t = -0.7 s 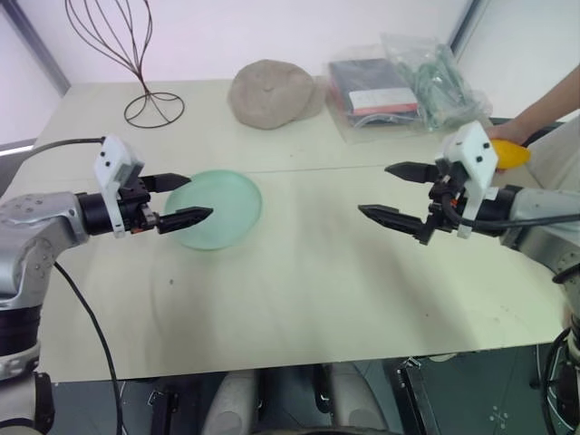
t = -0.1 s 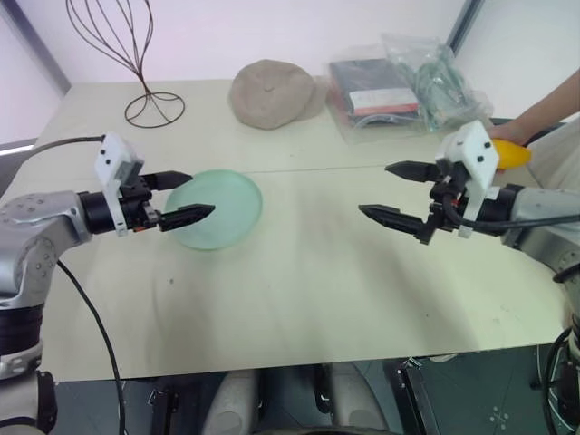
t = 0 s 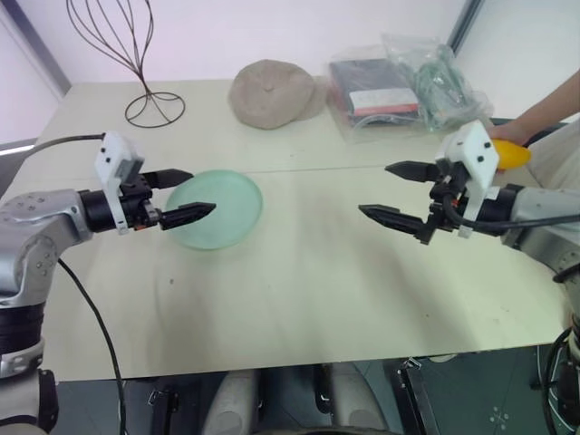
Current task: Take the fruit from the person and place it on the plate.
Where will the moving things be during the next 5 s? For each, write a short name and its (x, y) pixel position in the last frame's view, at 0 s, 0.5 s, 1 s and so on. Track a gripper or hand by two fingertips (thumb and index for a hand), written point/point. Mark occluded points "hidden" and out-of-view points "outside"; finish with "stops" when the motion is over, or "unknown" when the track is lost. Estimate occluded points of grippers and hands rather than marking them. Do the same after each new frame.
yellow mango: (503, 154) (416, 111) (329, 68) (307, 69) (304, 76) (305, 76) (293, 80) (266, 122) (240, 168) (219, 204) (206, 201)
left gripper: (194, 175)/(217, 205) (194, 174)/(217, 204) (195, 174)/(217, 204) (198, 173)/(220, 202) (199, 172)/(222, 201) (200, 172)/(224, 201) (197, 174)/(221, 203) (177, 181)/(203, 210) (153, 192)/(182, 221) (136, 204)/(166, 234) (136, 201)/(168, 232)
right gripper: (384, 169)/(358, 207) (385, 169)/(358, 207) (385, 169)/(359, 207) (367, 135)/(334, 161) (343, 103)/(305, 118) (319, 89)/(281, 101) (295, 93)/(268, 102) (269, 131)/(245, 139) (245, 174)/(223, 182) (228, 210)/(206, 223) (218, 209)/(196, 224)
human hand on the left: (481, 138)/(471, 148) (396, 84)/(386, 101) (310, 31)/(301, 53) (289, 30)/(279, 52) (287, 40)/(277, 61) (288, 41)/(277, 62) (302, 47)/(289, 66) (397, 116)/(375, 117) (472, 170)/(441, 156) (469, 167)/(436, 155) (469, 167)/(436, 154)

